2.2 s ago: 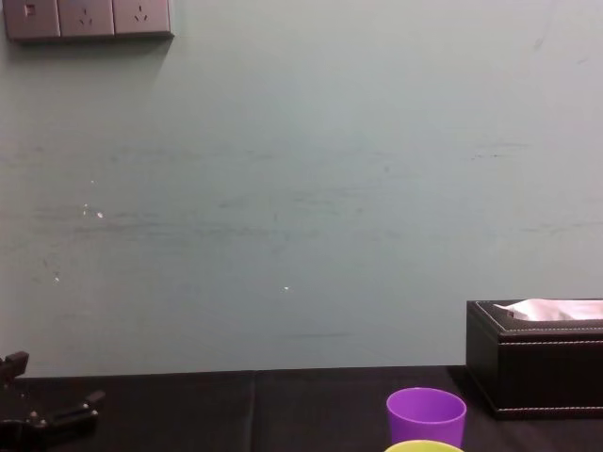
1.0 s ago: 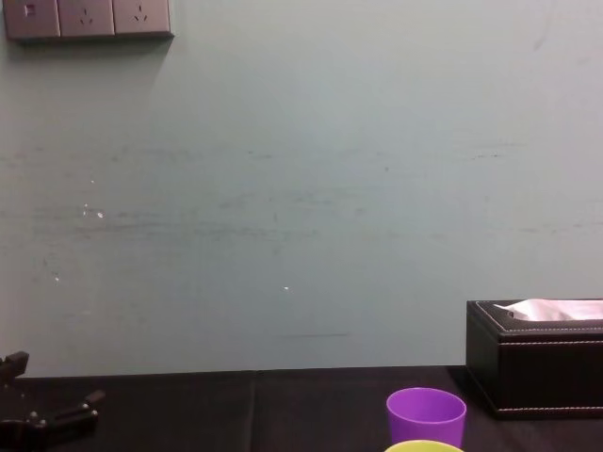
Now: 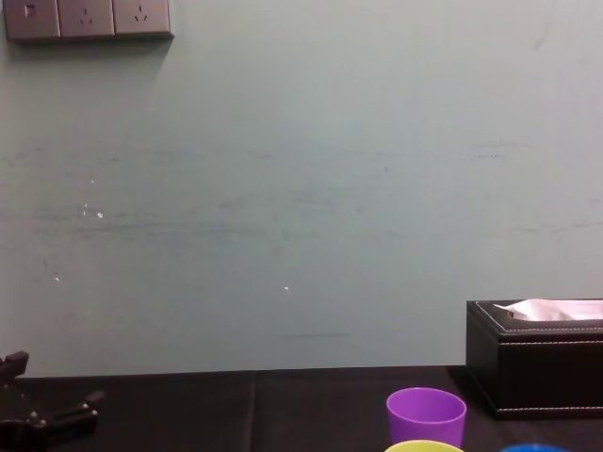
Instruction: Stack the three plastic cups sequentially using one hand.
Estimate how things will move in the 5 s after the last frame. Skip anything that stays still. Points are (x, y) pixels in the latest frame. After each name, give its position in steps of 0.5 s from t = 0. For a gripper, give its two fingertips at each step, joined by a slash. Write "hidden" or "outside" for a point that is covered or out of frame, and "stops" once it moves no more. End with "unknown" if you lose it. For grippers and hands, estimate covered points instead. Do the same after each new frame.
blue plastic cup: (534, 449) (518, 371) (478, 317) (454, 320) (443, 333) (439, 345) (434, 358) (431, 368) (430, 373) (427, 399) (426, 415)
right gripper: outside (470, 370)/(521, 346) (437, 329)/(484, 310) (415, 331)/(460, 311) (406, 345)/(450, 323) (402, 357)/(446, 334) (399, 369)/(442, 346) (396, 381)/(439, 357) (395, 387)/(438, 362) (391, 389)/(445, 359) (391, 384)/(452, 351)

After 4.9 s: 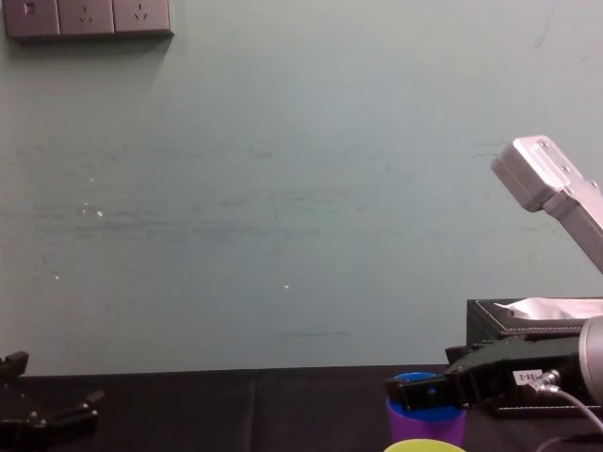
right gripper: (389, 391)/(449, 357) (399, 358)/(461, 329) (462, 357)/(515, 322) (584, 407)/(601, 369) outside outside outside outside outside outside outside

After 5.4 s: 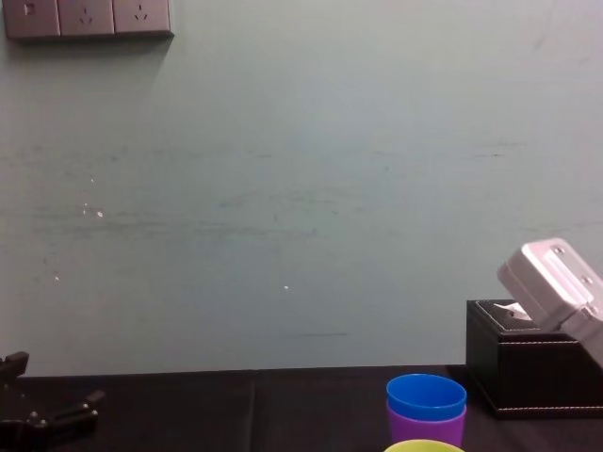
lime green plastic cup: (424, 447) (423, 447) (422, 447) (422, 446) (424, 445) (423, 433) (418, 412) (416, 383) (422, 321) (425, 319) (427, 331)
right gripper: outside outside outside outside outside outside outside (368, 411)/(421, 382) (378, 338)/(427, 316) (383, 334)/(431, 313) (387, 346)/(433, 324)

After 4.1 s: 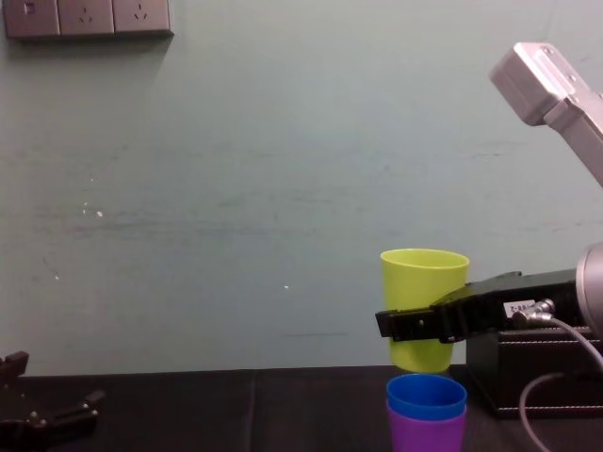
lime green plastic cup: (423, 309) (425, 321) (428, 334) (428, 347) (428, 359) (427, 379) (426, 399) (426, 407) stops
right gripper: (380, 324)/(429, 303) (384, 336)/(431, 315) (388, 348)/(433, 327) (387, 362)/(433, 339) (389, 375)/(434, 351) (387, 381)/(438, 355) (383, 377)/(442, 347) (379, 363)/(445, 332) (474, 348)/(541, 318) (540, 369)/(601, 335) (552, 414)/(601, 375)

